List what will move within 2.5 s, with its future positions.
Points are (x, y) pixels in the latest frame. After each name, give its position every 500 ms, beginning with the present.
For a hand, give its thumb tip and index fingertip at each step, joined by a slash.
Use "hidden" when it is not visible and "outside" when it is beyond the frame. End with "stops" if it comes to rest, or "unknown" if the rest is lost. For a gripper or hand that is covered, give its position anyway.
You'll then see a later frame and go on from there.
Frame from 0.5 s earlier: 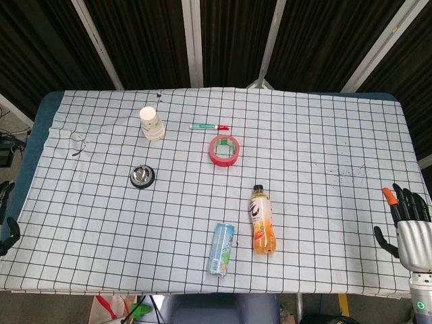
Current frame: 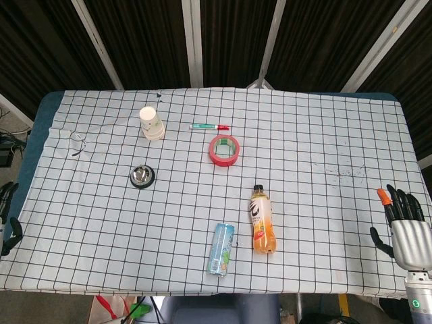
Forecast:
left robot hand: (12, 218)/(18, 184) (34, 213)/(43, 181) (80, 192)/(92, 165) (122, 180)/(133, 156) (143, 183)/(153, 161) (148, 186)/(158, 165)
right robot hand: (372, 228)/(379, 190) (374, 230)/(381, 192) (374, 230)/(381, 192) (376, 229)/(384, 191) (379, 230)/(387, 191) (380, 230)/(389, 191)

